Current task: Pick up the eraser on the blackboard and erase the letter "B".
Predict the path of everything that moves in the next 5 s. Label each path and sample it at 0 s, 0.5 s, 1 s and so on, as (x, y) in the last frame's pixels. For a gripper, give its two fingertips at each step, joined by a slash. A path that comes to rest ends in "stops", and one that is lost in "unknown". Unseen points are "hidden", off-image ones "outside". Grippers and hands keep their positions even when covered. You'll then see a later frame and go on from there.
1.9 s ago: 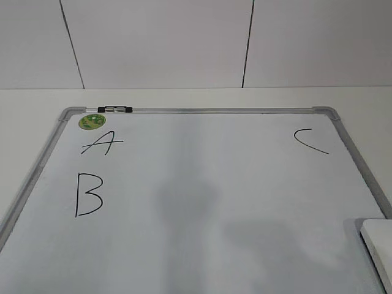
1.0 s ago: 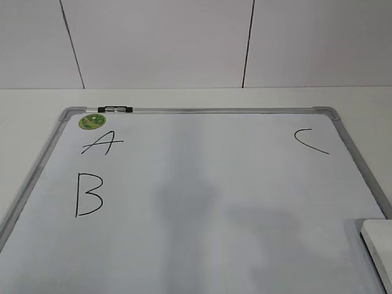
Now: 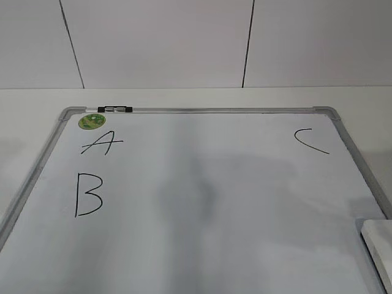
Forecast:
robot's left gripper: outside outside (6, 166)/(21, 166) (20, 177)/(34, 177) (26, 182)/(38, 182) (32, 181)/(33, 181) stops

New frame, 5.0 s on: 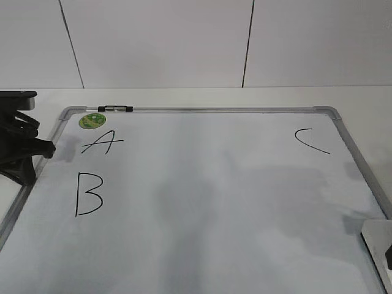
white eraser: (391, 258) (391, 258) (391, 258) (389, 243) (382, 209) (333, 185) (230, 175) (161, 179) (135, 202) (116, 220) (104, 234)
robot's left gripper: (32, 181)/(33, 181) (33, 181)/(34, 181) (33, 180)/(34, 180) (34, 180)/(35, 180) (34, 180)/(35, 180) (32, 184)/(33, 184) (30, 188)/(31, 188) (31, 189)/(32, 189) (31, 189)/(32, 189) stops
robot's right gripper: outside (384, 271)/outside (381, 276)/outside outside (390, 240)/outside (313, 192)/(350, 185) (197, 178)/(229, 165) (127, 197)/(159, 181) (101, 220)/(133, 200) (83, 242)/(116, 216) (76, 250)/(109, 222)

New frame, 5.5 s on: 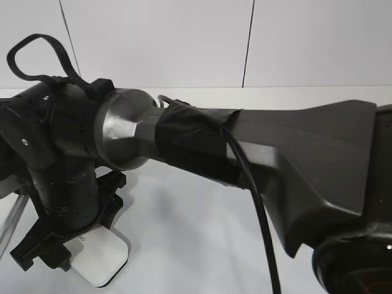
white eraser: (92, 248) (107, 228) (121, 210) (127, 204) (130, 202) (130, 202) (130, 202) (130, 202) (130, 202) (130, 202) (128, 199)
robot's left gripper: (29, 190)/(31, 190) (31, 189)/(33, 189) (32, 189)/(34, 189) (32, 189)/(35, 189) (32, 163)/(44, 161) (33, 131)/(45, 129) (49, 129)/(59, 127) (51, 136)/(62, 134) (55, 138)/(58, 137) stops
robot's right gripper: (59, 271)/(94, 237) (83, 240)/(116, 215) (110, 211)/(142, 192) stops

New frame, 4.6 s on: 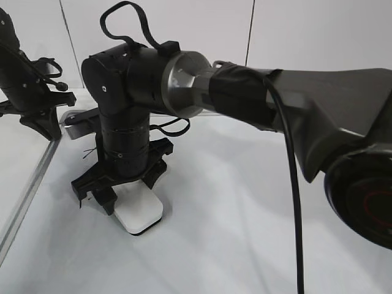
white eraser: (130, 202) (126, 198) (114, 190) (98, 201) (85, 210) (114, 183) (103, 192) (106, 191) (109, 189) (129, 188) (161, 188)
robot's right gripper: (112, 210)/(143, 191) (110, 209)/(141, 190) (95, 199)/(126, 180) (63, 223)/(95, 199) (60, 221)/(93, 198) (96, 189)/(126, 173) (67, 214)/(99, 193) (52, 226)/(86, 204) (89, 193)/(120, 177) (53, 191)/(92, 171) (118, 203)/(156, 182)

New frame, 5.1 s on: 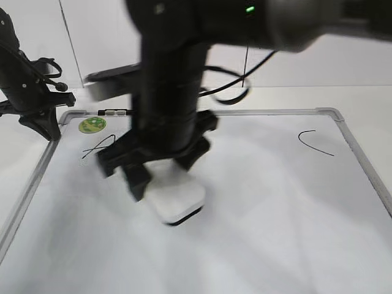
white eraser: (167, 187) (280, 153) (362, 163) (364, 171) (366, 179) (366, 179) (366, 179) (366, 179) (361, 182) stops
robot's right gripper: (137, 194)/(175, 175) (262, 148)/(297, 144) (340, 169)/(378, 170) (344, 155)/(379, 154) (343, 180)/(377, 177) (342, 179)/(376, 176) (342, 178)/(376, 176) (342, 178)/(376, 176) (340, 178)/(378, 176) (352, 163)/(391, 160) (356, 142)/outside

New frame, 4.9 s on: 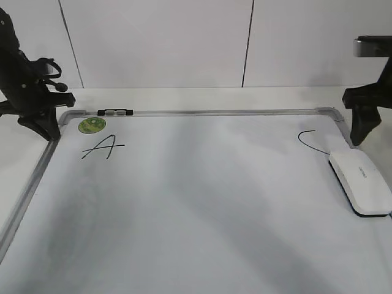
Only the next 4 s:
robot's left gripper: (54, 139)/(57, 139) (49, 139)/(59, 137) (20, 111)/(34, 111) outside outside outside outside outside outside
robot's right gripper: (356, 143)/outside (356, 142)/outside (353, 139)/outside outside outside outside outside outside outside

